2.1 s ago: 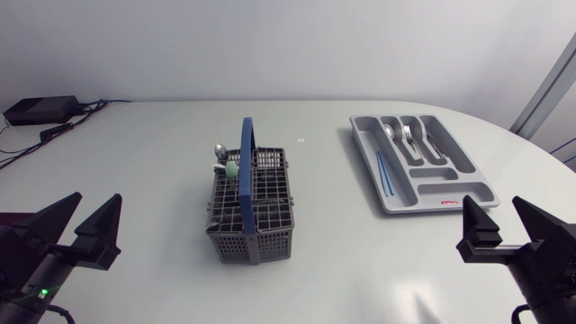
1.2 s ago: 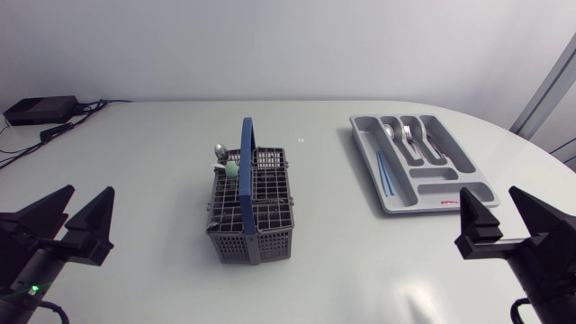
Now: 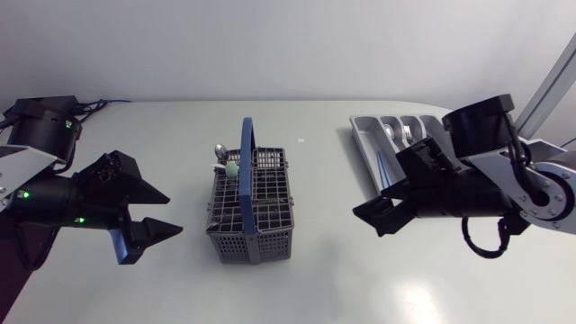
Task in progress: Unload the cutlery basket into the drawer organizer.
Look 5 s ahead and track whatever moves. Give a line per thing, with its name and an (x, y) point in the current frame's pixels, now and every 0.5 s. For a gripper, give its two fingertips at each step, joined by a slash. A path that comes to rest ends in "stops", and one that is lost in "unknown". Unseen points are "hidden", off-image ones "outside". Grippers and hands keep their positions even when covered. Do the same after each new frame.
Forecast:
gray cutlery basket with blue handle: (251, 204) (251, 204) (251, 204) (255, 202) (264, 201) (274, 200) (284, 200) (287, 200) (287, 200) (286, 199) (280, 196)
small metal spoon: (225, 169) (225, 169) (225, 169) (226, 169) (229, 172) (233, 175) (238, 178) (239, 179) (239, 179) (238, 185) (235, 201)
white plastic spoon: (225, 180) (225, 180) (225, 180) (226, 180) (232, 182) (240, 183) (247, 185) (248, 186) (249, 186) (250, 190) (252, 200)
robot's left gripper: (171, 208)/(184, 241) (187, 220)/(191, 256) (202, 249)/(202, 258) (250, 263)/(250, 271) (221, 256)/(221, 264) (211, 233)/(213, 240) (269, 241)/(270, 249) (207, 185)/(209, 191) (228, 154)/(231, 157) (240, 166)/(242, 170) (222, 194)/(224, 199)
robot's right gripper: (352, 214)/(382, 196) (325, 225)/(347, 204) (316, 227)/(318, 226) (323, 212)/(323, 212) (328, 223)/(328, 223) (326, 223)/(326, 223) (332, 232)/(332, 232) (339, 229)/(339, 229) (339, 212)/(339, 212) (336, 206)/(336, 206) (327, 179)/(327, 179)

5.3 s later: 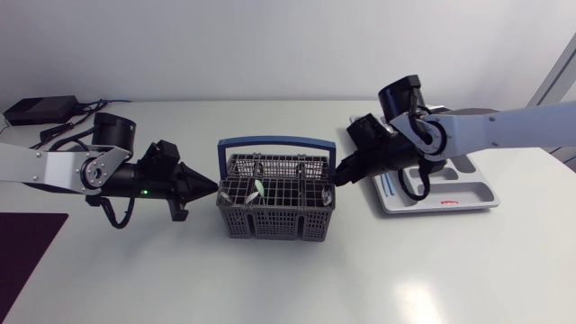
robot's left gripper: (218, 191)/(220, 196) (224, 196)/(226, 201) (221, 205)/(222, 210) (221, 202)/(223, 208) (209, 195)/(212, 201) (217, 208)/(219, 214) (216, 206)/(218, 213) (207, 197)/(209, 203) (194, 196)/(197, 224) (222, 192)/(210, 235) (229, 190)/(215, 218)
robot's right gripper: (337, 175)/(337, 175) (336, 186)/(336, 186) (332, 192)/(332, 192) (334, 196)/(334, 196) (353, 184)/(353, 184) (339, 202)/(339, 202) (336, 199)/(336, 199) (359, 187)/(359, 187) (360, 205)/(387, 183) (353, 236)/(380, 203) (355, 245)/(381, 209)

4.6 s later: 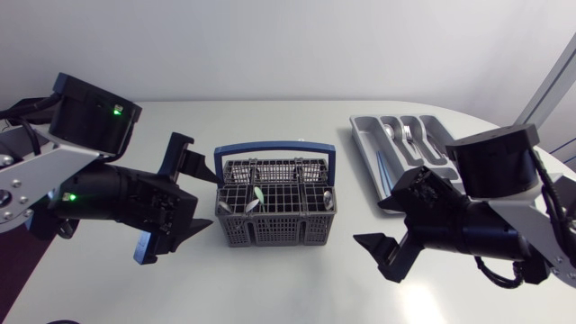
small metal spoon: (232, 219) (232, 219) (232, 219) (232, 219) (232, 219) (228, 211) (218, 191) (238, 148) (296, 130) (341, 143) (353, 152)
robot's left gripper: (224, 191)/(209, 233) (230, 190)/(217, 215) (229, 196)/(219, 215) (227, 205)/(217, 222) (229, 208)/(224, 216) (227, 208)/(226, 210) (214, 182)/(213, 184) (204, 119)/(204, 122) (283, 128)/(284, 130) (322, 131)/(324, 133) (328, 141)/(329, 142)
robot's right gripper: (353, 241)/(380, 206) (355, 246)/(381, 210) (357, 247)/(383, 210) (359, 250)/(385, 212) (362, 253)/(388, 215) (364, 256)/(390, 217) (366, 255)/(393, 216) (382, 234)/(414, 194) (379, 207)/(419, 161) (344, 178)/(379, 137) (339, 160)/(354, 142)

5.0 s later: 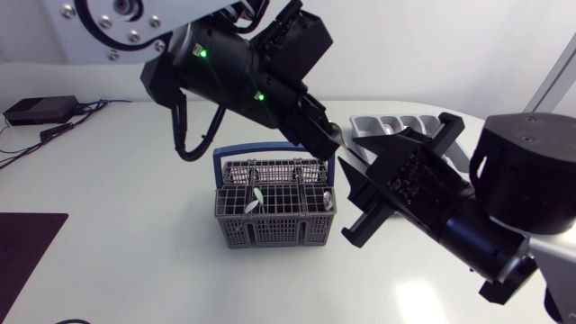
small metal spoon: (353, 152) (358, 157) (357, 159) (390, 167) (423, 175) (449, 182) (447, 189) (445, 201) stops
robot's left gripper: (328, 141)/(329, 142) (330, 147)/(331, 149) (325, 131)/(340, 145) (244, 63)/(277, 96) (220, 147)/(240, 194) (217, 160)/(235, 207) (220, 178)/(239, 221) (229, 188)/(251, 230) (231, 174)/(257, 217) (242, 190)/(262, 228) (240, 197)/(258, 232)
robot's right gripper: (339, 160)/(354, 142) (342, 154)/(347, 148) (344, 155)/(344, 154) (374, 190)/(374, 190) (420, 201)/(420, 201) (444, 183)/(444, 183) (444, 196)/(444, 196) (446, 200)/(445, 186) (449, 208)/(452, 175) (447, 213)/(450, 178) (446, 212)/(450, 178)

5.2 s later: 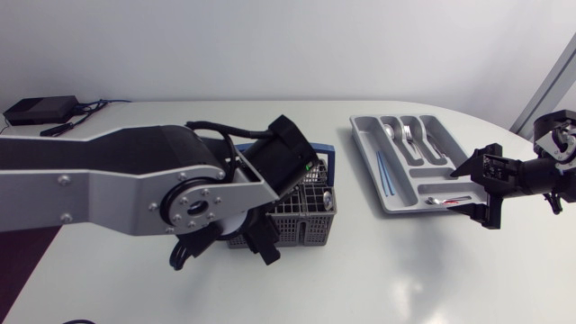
robot's left gripper: (241, 195)/(259, 227) (246, 197)/(255, 215) (249, 204)/(251, 209) (245, 200)/(246, 201) (250, 203)/(250, 205) (253, 198)/(254, 200) (232, 157)/(259, 200) (167, 132)/(208, 167) (151, 154)/(190, 179) (177, 163)/(208, 187) (178, 167)/(207, 192)
robot's right gripper: (446, 212)/(450, 178) (446, 213)/(450, 179) (445, 213)/(449, 179) (445, 214)/(449, 180) (447, 213)/(451, 178) (445, 218)/(449, 183) (446, 200)/(451, 158) (359, 225)/(351, 163) (286, 229)/(273, 178) (265, 224)/(252, 195) (253, 214)/(247, 204)

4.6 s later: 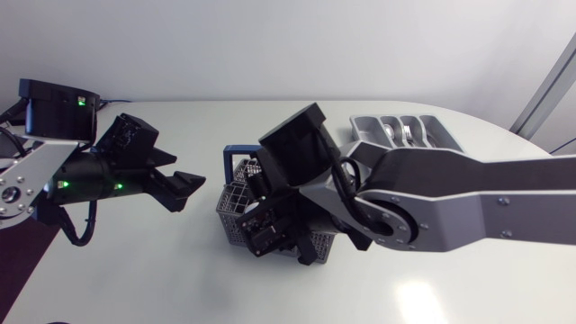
white plastic spoon: (254, 215) hidden hidden hidden hidden (260, 205) (273, 201) (337, 201) (392, 196) (422, 183) (433, 168)
robot's left gripper: (178, 165)/(209, 190) (177, 168)/(207, 192) (178, 170)/(207, 194) (175, 168)/(205, 194) (179, 169)/(208, 196) (187, 171)/(216, 201) (189, 172)/(218, 202) (186, 172)/(216, 203) (184, 173)/(214, 204) (180, 171)/(211, 200) (195, 146)/(226, 178)
robot's right gripper: (261, 222)/(249, 198) (252, 213)/(248, 206) (250, 208)/(249, 207) (251, 198)/(251, 198) (260, 191)/(260, 191) (271, 193)/(271, 193) (272, 196)/(272, 196) (354, 203)/(354, 203) (422, 185)/(422, 185) (432, 179)/(432, 179) (438, 157)/(438, 157)

